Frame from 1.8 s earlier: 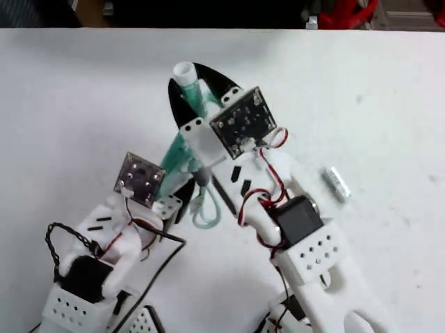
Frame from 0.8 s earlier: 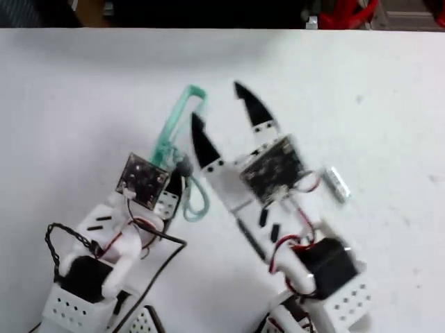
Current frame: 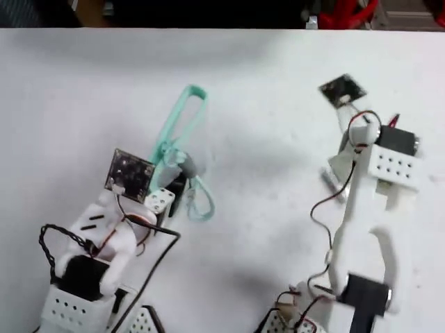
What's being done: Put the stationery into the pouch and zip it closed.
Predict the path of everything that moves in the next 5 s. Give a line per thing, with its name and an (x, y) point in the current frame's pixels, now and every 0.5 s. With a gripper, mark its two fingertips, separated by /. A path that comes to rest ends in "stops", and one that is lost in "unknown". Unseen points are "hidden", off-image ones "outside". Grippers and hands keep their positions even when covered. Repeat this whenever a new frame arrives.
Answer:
clear zipper pouch with teal trim: (178, 146) (178, 146) (178, 146) (177, 146) (176, 145) (175, 145) (174, 145) (173, 144) (168, 143) (170, 145) (175, 150)
small white eraser: (337, 185) hidden hidden hidden (181, 78) hidden hidden hidden hidden hidden hidden
left gripper: (175, 167)/(186, 172) (176, 168)/(186, 173) (177, 169)/(186, 173) (177, 169)/(186, 173) (177, 169)/(186, 173) (174, 168)/(184, 172) (172, 166)/(181, 171) (169, 165)/(178, 169) (166, 164)/(175, 168) (165, 159)/(175, 164) (165, 153)/(176, 159)
right gripper: (334, 162)/(366, 148) (329, 180)/(348, 171) (312, 142)/(327, 133) (255, 99)/(273, 89) (182, 75)/(201, 66) (169, 92)/(186, 84) (172, 120)/(185, 111) (175, 148)/(184, 139) (161, 157)/(171, 148) (164, 162)/(174, 154) (177, 165)/(189, 156)

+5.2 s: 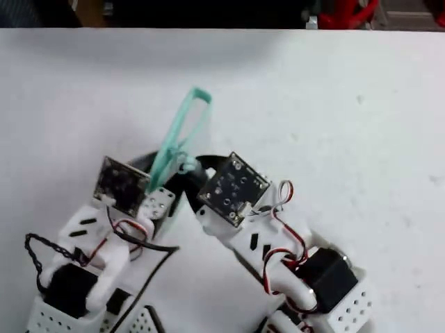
clear zipper pouch with teal trim: (177, 152) (184, 152) (190, 151) (194, 149) (195, 148) (192, 148) (191, 149) (185, 149) (199, 138) (223, 138) (190, 139)
left gripper: (165, 151)/(177, 157) (169, 155)/(180, 158) (171, 156)/(181, 158) (171, 156)/(182, 158) (170, 157)/(181, 159) (167, 159)/(179, 160) (166, 159)/(178, 161) (165, 158)/(176, 160) (176, 164)/(186, 168) (149, 170)/(187, 186) (76, 156)/(116, 143)
right gripper: (183, 166)/(195, 157) (202, 135)/(215, 125) (225, 99)/(238, 89) (250, 72)/(262, 65) (251, 79)/(272, 71) (223, 126)/(283, 117) (182, 131)/(245, 125) (179, 126)/(221, 125) (194, 132)/(210, 129) (221, 117)/(231, 114) (191, 122)/(201, 119)

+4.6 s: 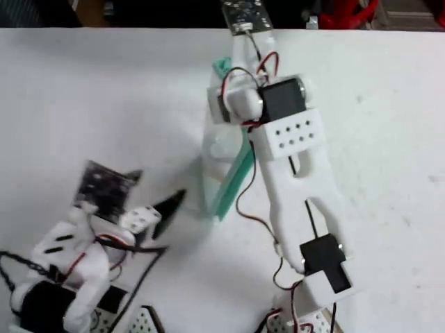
clear zipper pouch with teal trim: (229, 139) (181, 139) (248, 157) (228, 173) (209, 181) stops
green and white glue stick: hidden hidden (229, 142) (208, 158) (188, 165) stops
small white eraser: hidden hidden (239, 132) (218, 151) (200, 159) stops
orange pen: hidden hidden (228, 161) (204, 179) (184, 187) stops
white pen: hidden hidden (228, 153) (205, 171) (184, 178) stops
dark gray pen: hidden hidden (234, 149) (210, 166) (189, 173) stops
left gripper: (142, 171)/(186, 189) (59, 152)/(99, 132) (76, 151)/(115, 134) (78, 150)/(119, 135) (72, 142)/(93, 137) (52, 185)/(64, 185) (42, 236)/(62, 234) (97, 181)/(117, 184) (126, 192)/(135, 196) (128, 206)/(138, 210) (128, 206)/(138, 210)
right gripper: (227, 112)/(237, 110) (182, 125)/(193, 121) (295, 121)/(305, 121) (279, 155)/(290, 151) (292, 144)/(310, 136) (320, 177)/(336, 170) (318, 229)/(326, 225) (270, 181)/(277, 178) (258, 202)/(268, 199) (276, 219)/(286, 216) (276, 222)/(286, 220)

